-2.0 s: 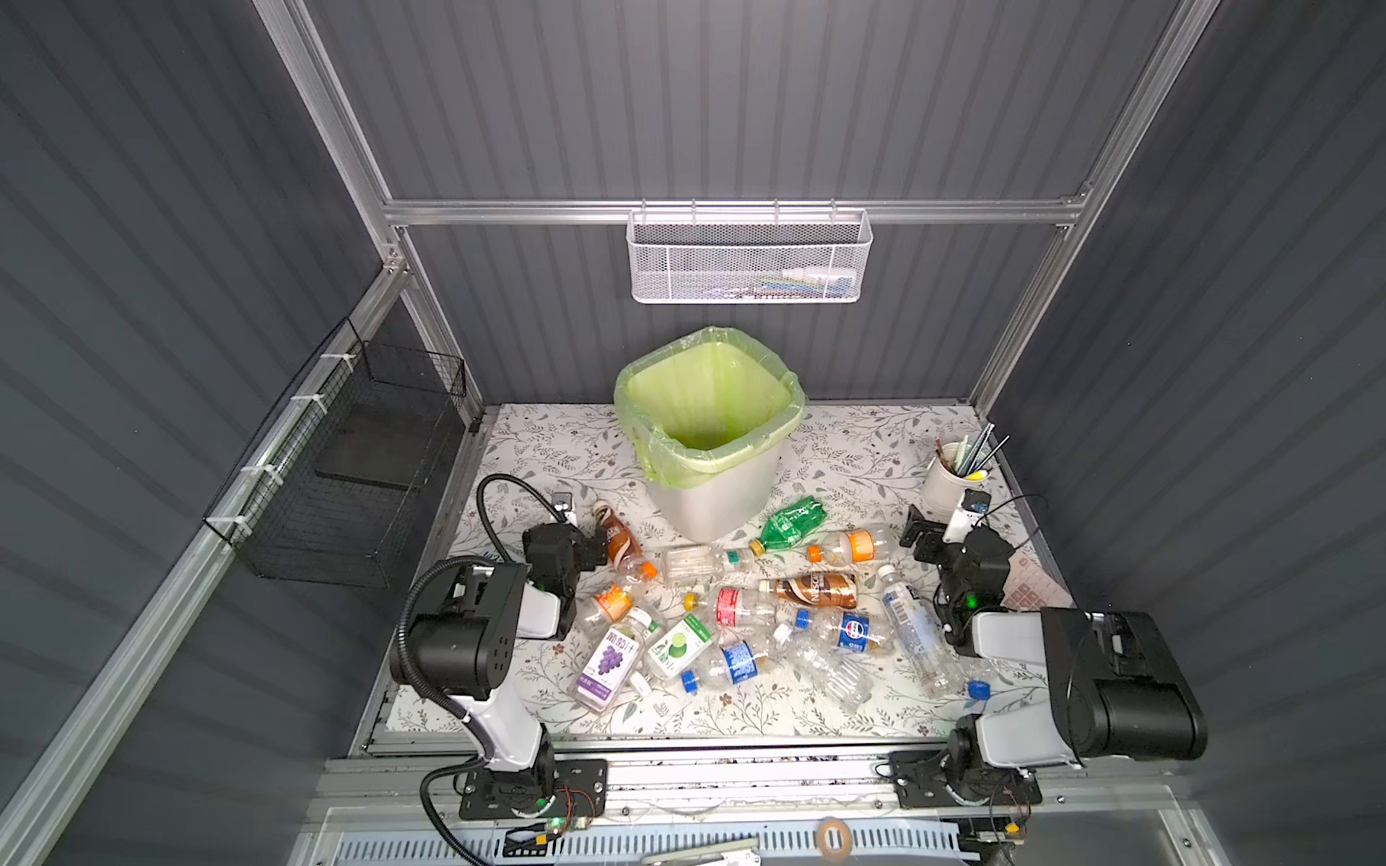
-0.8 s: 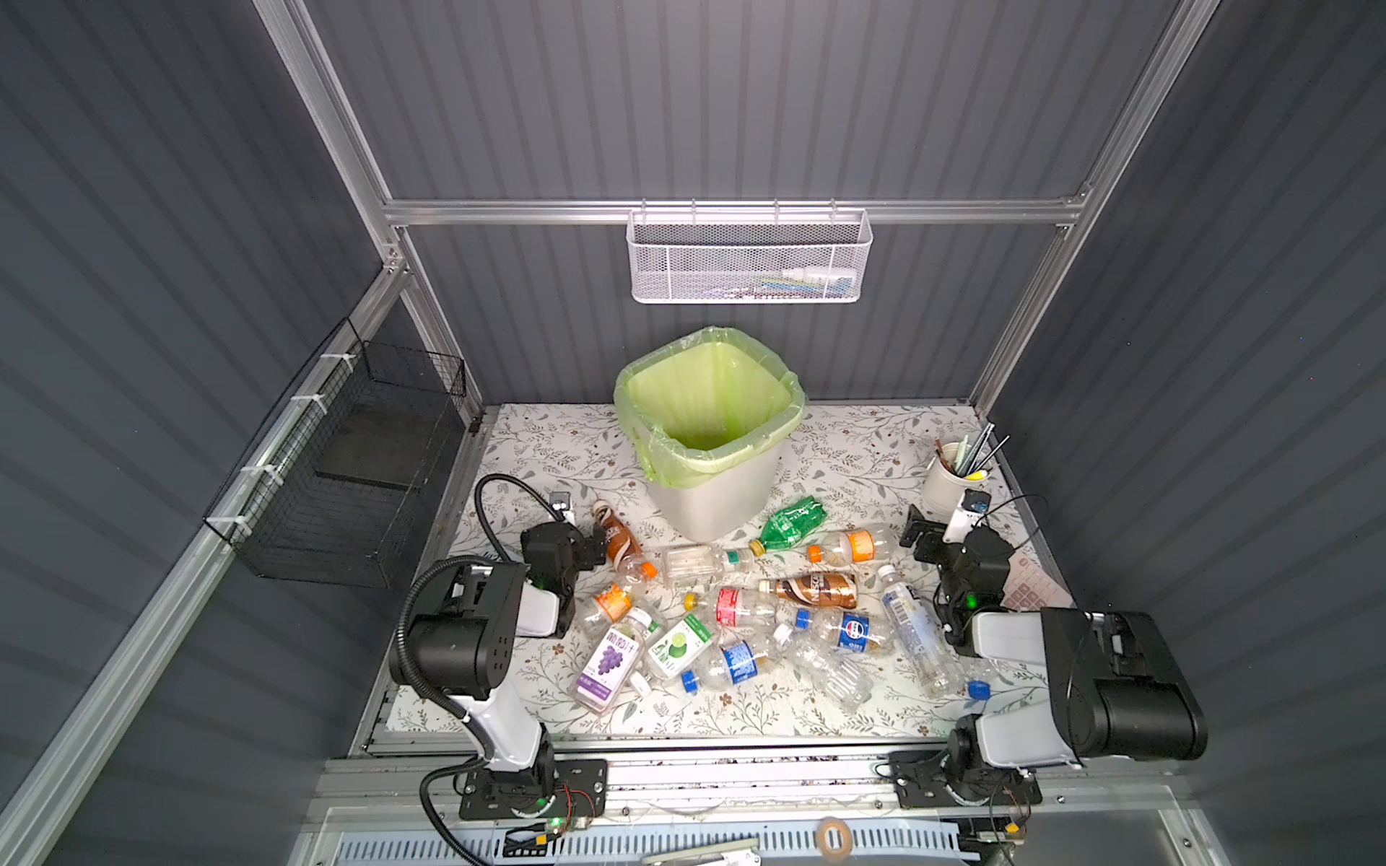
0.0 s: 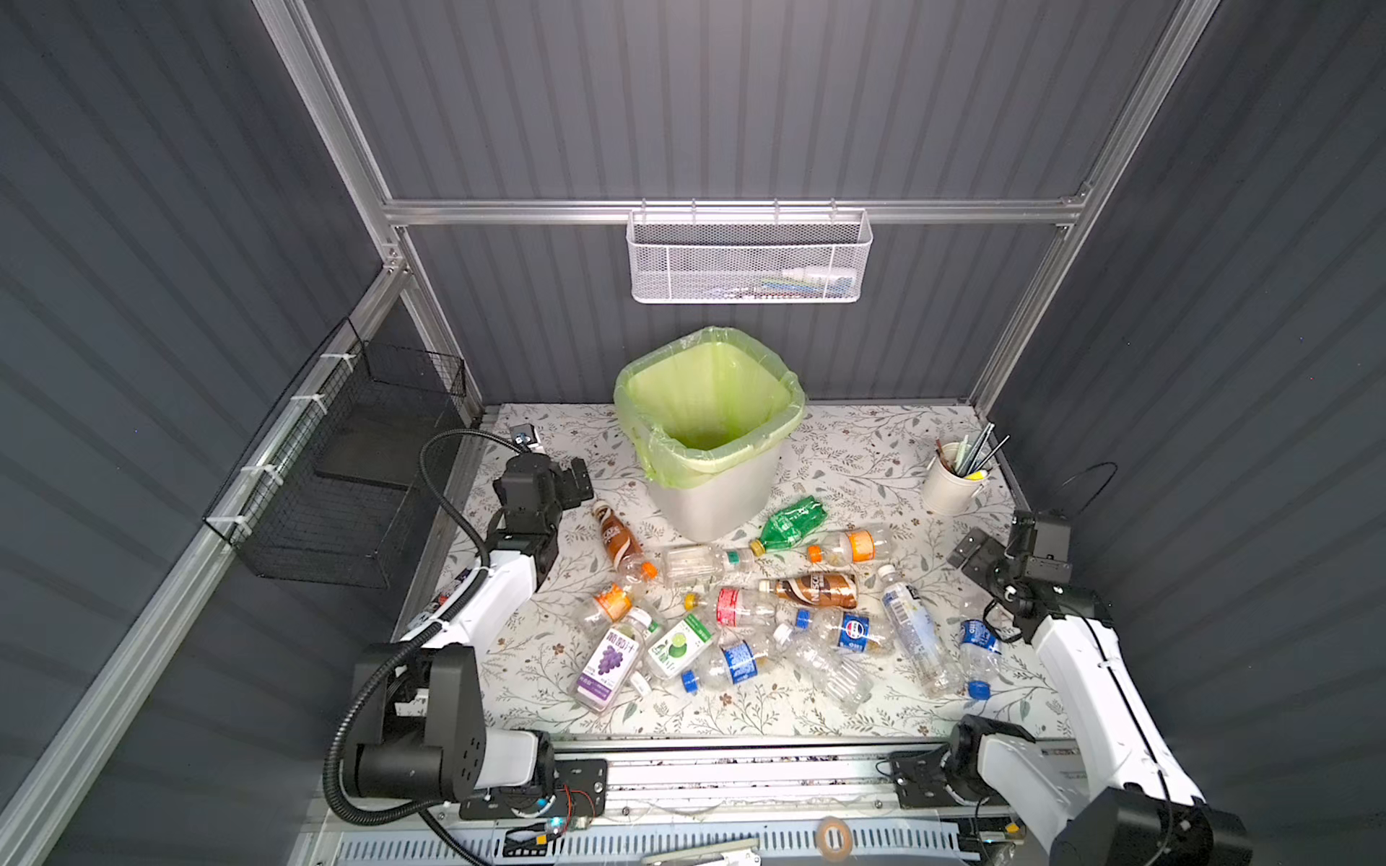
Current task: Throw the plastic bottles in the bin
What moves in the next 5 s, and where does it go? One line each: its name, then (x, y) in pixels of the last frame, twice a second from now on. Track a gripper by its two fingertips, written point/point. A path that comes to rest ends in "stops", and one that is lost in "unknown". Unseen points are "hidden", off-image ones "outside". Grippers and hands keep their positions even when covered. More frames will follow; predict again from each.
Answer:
blue-label bottle with blue cap: (979, 649) (973, 645) (959, 631) (941, 607) (939, 599) (938, 595) (940, 595) (938, 590) (940, 574) (949, 541) (912, 379)
robot's right gripper: (967, 543)/(1017, 580) (958, 599)/(1003, 644) (946, 602)/(976, 635) (943, 587)/(961, 606) (956, 492)/(973, 507) (931, 502)/(972, 525) (921, 581)/(964, 604) (921, 578)/(960, 596) (924, 574)/(944, 583) (936, 542)/(953, 549) (884, 394)/(898, 399)

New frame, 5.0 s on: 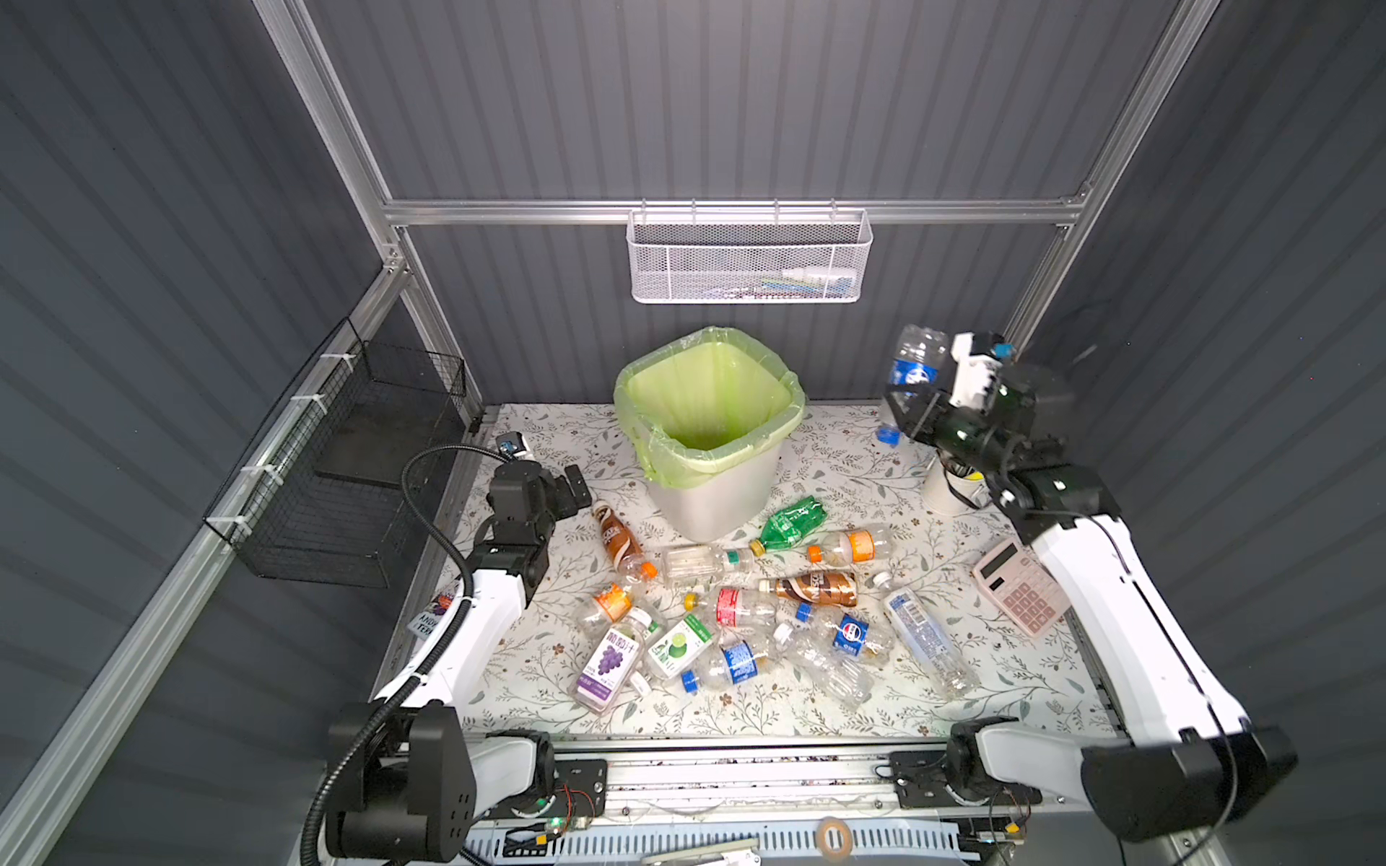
blue-label bottle with blue cap: (912, 379) (741, 342) hidden hidden hidden hidden hidden hidden hidden hidden hidden
brown coffee bottle: (617, 537) (617, 537) (617, 537) (617, 537) (613, 539) hidden hidden (652, 316) hidden hidden hidden
robot's left gripper: (523, 485)/(575, 469) (524, 506)/(576, 488) (558, 525)/(608, 510) (589, 549)/(633, 532) (600, 552)/(631, 538) (590, 533)/(614, 520) (542, 427)/(570, 414) (636, 360)/(687, 359) (584, 367)/(650, 367) (536, 428)/(595, 415) (545, 433)/(603, 421)
robot's right gripper: (884, 394)/(898, 399) (730, 369)/(771, 372) (831, 391)/(878, 399) (886, 453)/(931, 474) (887, 460)/(932, 483) (889, 463)/(933, 486) (896, 466)/(939, 490) (899, 477)/(944, 502) (911, 499)/(958, 526) (899, 591)/(944, 620) (902, 612)/(950, 642)

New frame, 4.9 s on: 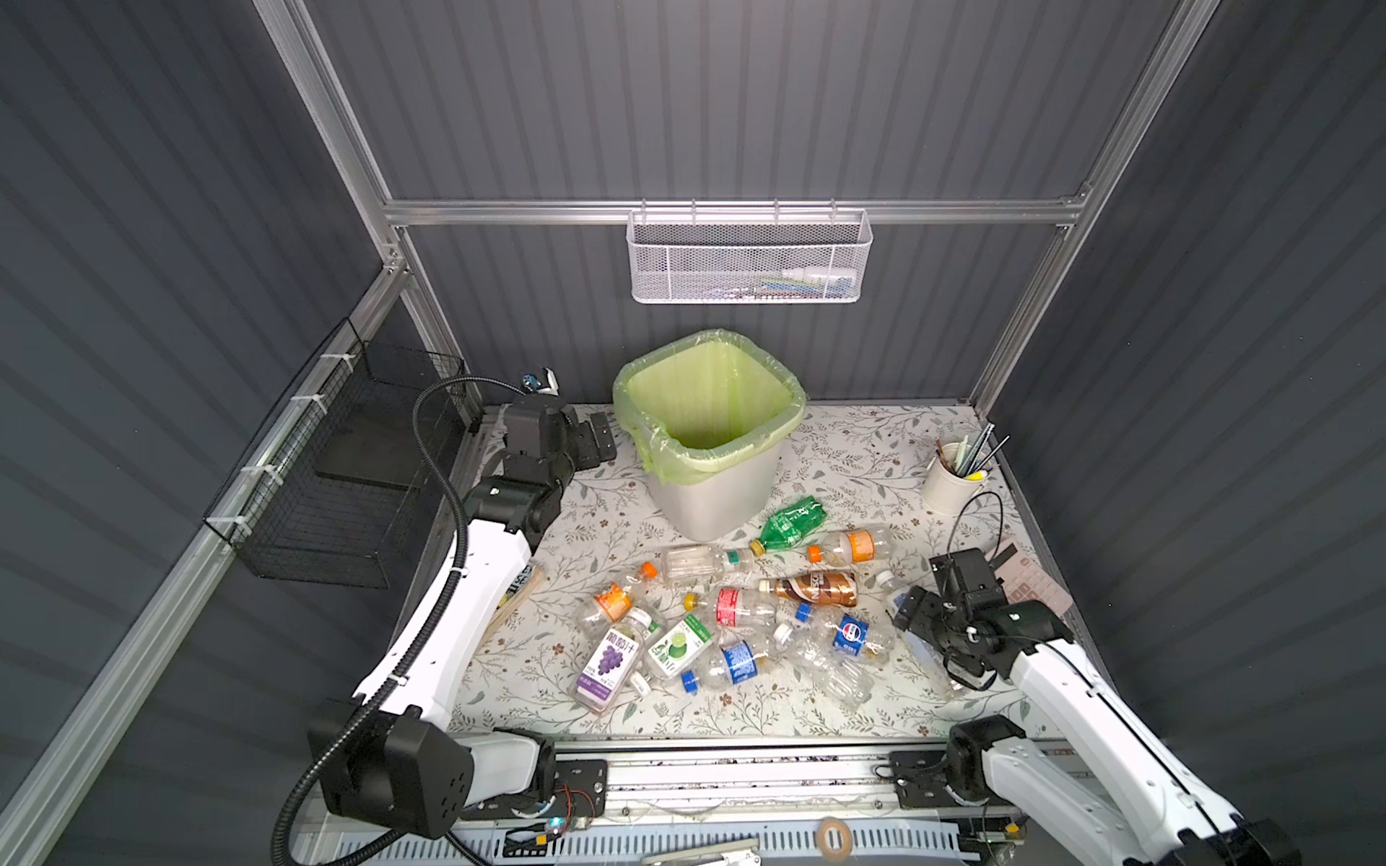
tall clear bottle with white label: (918, 637) (909, 637) hidden (940, 463) (781, 373) hidden hidden hidden hidden hidden hidden
robot's left gripper: (544, 433)/(602, 420) (544, 436)/(602, 423) (544, 436)/(601, 423) (537, 468)/(591, 450) (534, 501)/(588, 483) (526, 505)/(582, 488) (548, 529)/(608, 523) (579, 582)/(640, 584) (582, 626)/(642, 630) (594, 637)/(653, 641) (590, 651)/(649, 653)
robot's right gripper: (902, 612)/(950, 642) (900, 611)/(943, 637) (911, 611)/(939, 627) (933, 502)/(960, 516) (766, 362)/(786, 368) (761, 353)/(805, 360) (854, 419)/(895, 436) (887, 457)/(922, 481) stops

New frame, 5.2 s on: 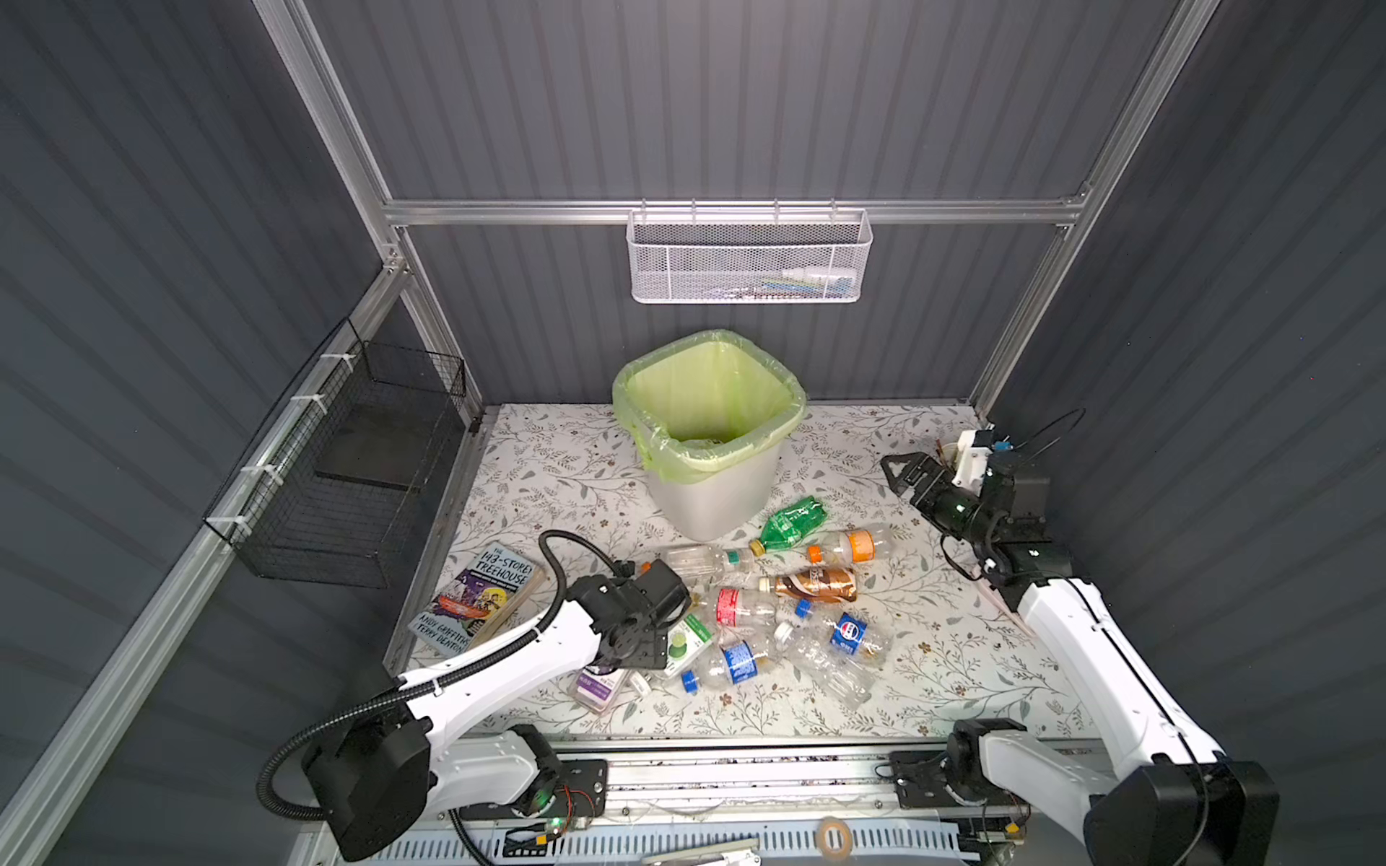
robot's left gripper: (593, 650)/(650, 651) (599, 650)/(647, 651) (604, 648)/(644, 649) (602, 636)/(642, 636) (595, 520)/(640, 519) (630, 385)/(680, 390) (667, 354)/(726, 360) (617, 387)/(682, 391) (552, 446)/(614, 436) (535, 474)/(594, 460) (541, 477)/(599, 464)
robot's right gripper: (885, 461)/(917, 486) (884, 461)/(916, 487) (884, 462)/(916, 488) (885, 462)/(917, 489) (897, 466)/(931, 493) (912, 472)/(947, 500) (917, 486)/(956, 514) (899, 502)/(933, 534) (859, 525)/(890, 561) (854, 528)/(883, 563) (856, 532)/(875, 554)

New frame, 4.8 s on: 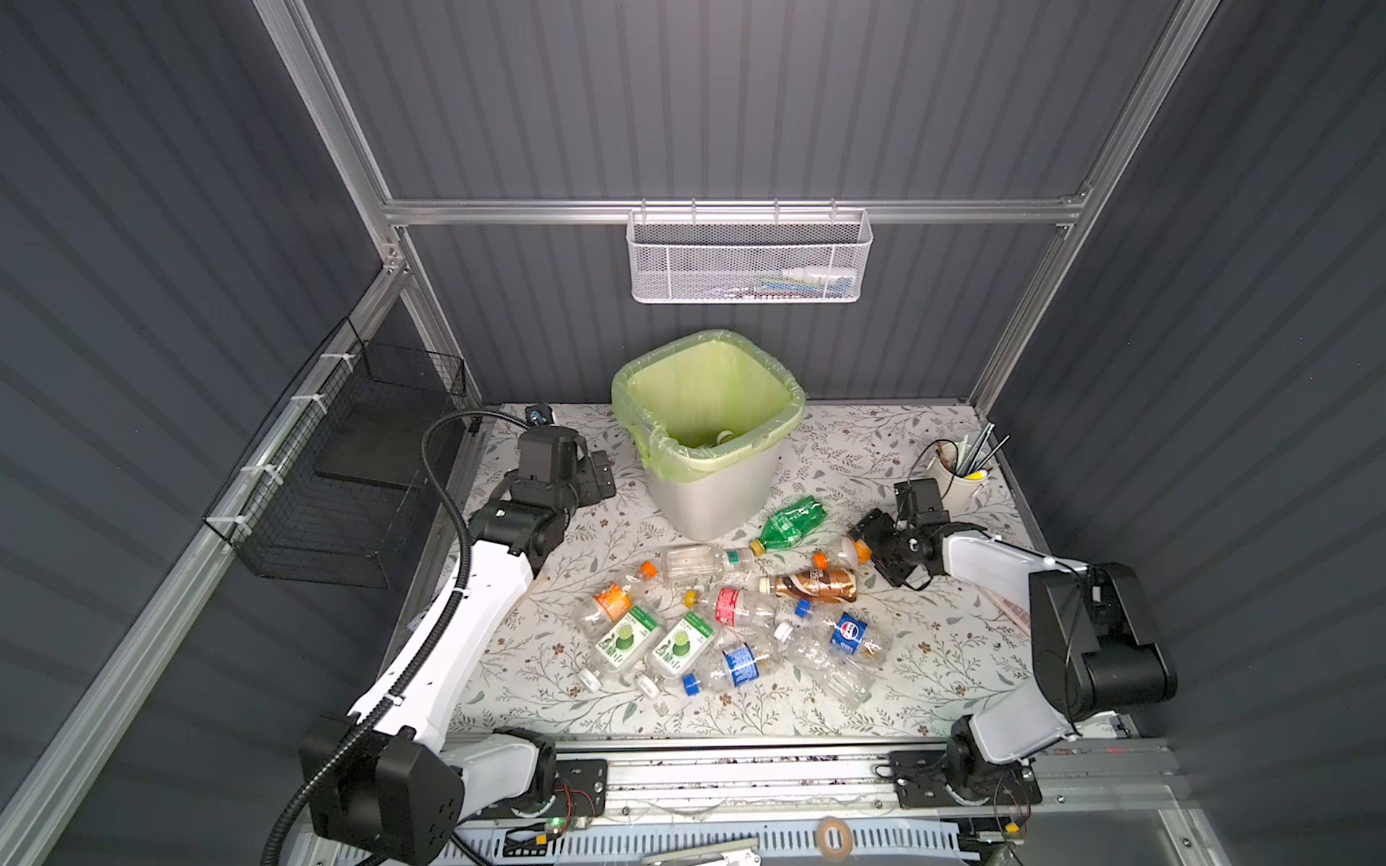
orange-label bottle with orange cap: (855, 552) (873, 535) (905, 452) (790, 329) (702, 431) stops
robot's left gripper: (541, 476)/(599, 463) (542, 481)/(599, 467) (546, 514)/(601, 500) (550, 523)/(604, 509) (548, 520)/(603, 507) (552, 527)/(606, 514) stops
robot's right gripper: (853, 530)/(878, 560) (866, 513)/(882, 533) (897, 440)/(913, 458) (781, 312)/(801, 327) (797, 336)/(837, 350) (829, 447)/(873, 459) (848, 549)/(892, 568) (816, 634)/(863, 638) (802, 660)/(847, 656) (796, 681)/(839, 670) (798, 679)/(828, 668)

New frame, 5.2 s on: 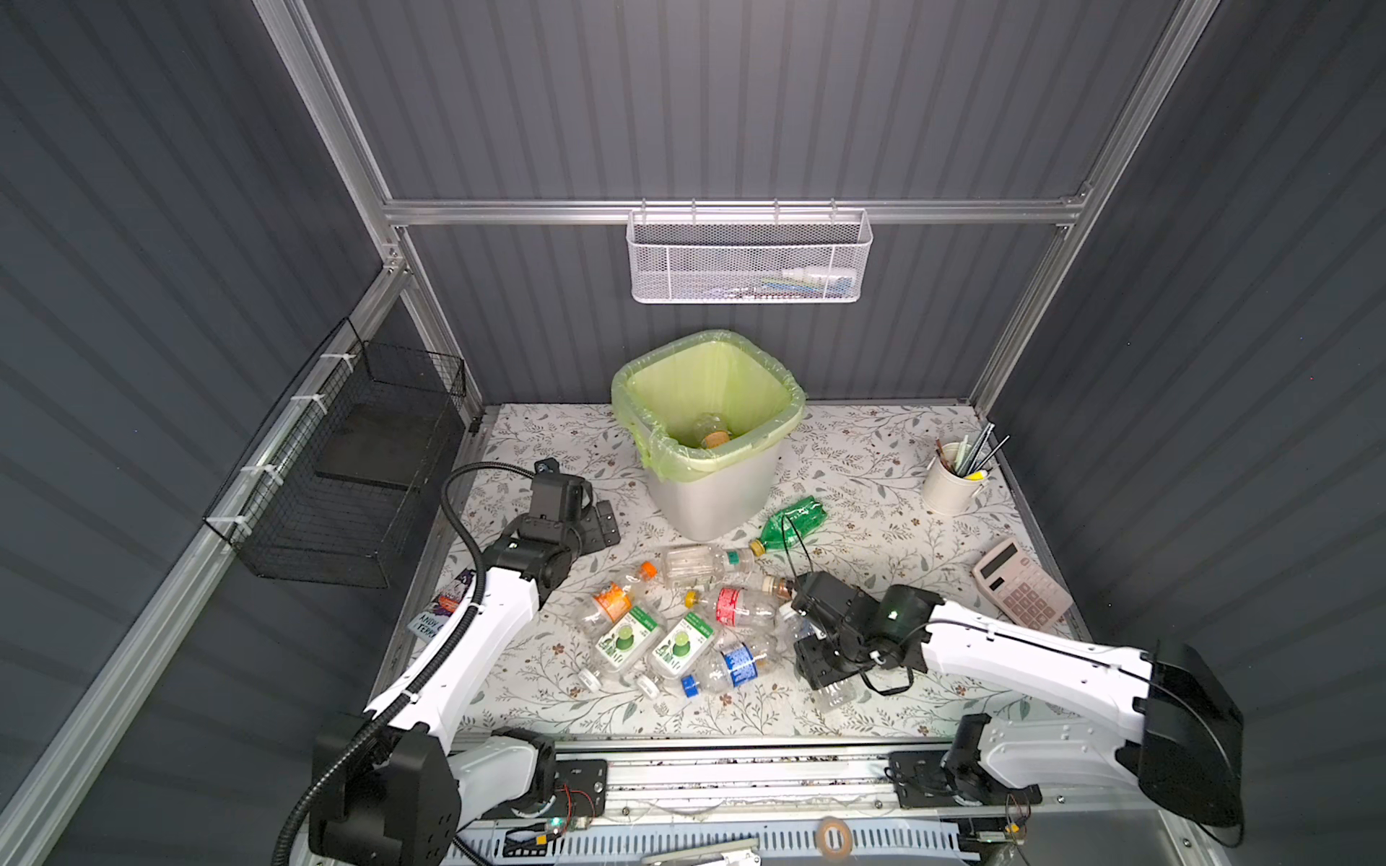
clear unlabelled bottle with white cap: (819, 660) (851, 537) (796, 403) (716, 397) (702, 431) stops
orange-label bottle with orange cap: (617, 598) (617, 598) (617, 598) (617, 598) (617, 598) (617, 598) (614, 596) (608, 594) hidden hidden (648, 331)
robot's left gripper: (552, 531)/(606, 516) (550, 530)/(604, 515) (550, 534)/(604, 518) (547, 544)/(602, 528) (576, 567)/(631, 564) (583, 590)/(633, 589) (582, 598)/(630, 598) (582, 595)/(627, 594) (586, 591)/(614, 589) (551, 510)/(580, 503) (632, 348)/(664, 346)
robot's right gripper: (798, 667)/(826, 655) (827, 552)/(856, 548) (781, 382)/(807, 380) (745, 364)/(792, 364) (831, 413)/(878, 423) (862, 442)/(906, 461) (870, 451)/(913, 472) (875, 457)/(918, 480) (884, 461)/(926, 485) (890, 479)/(931, 505) (897, 483)/(936, 511)

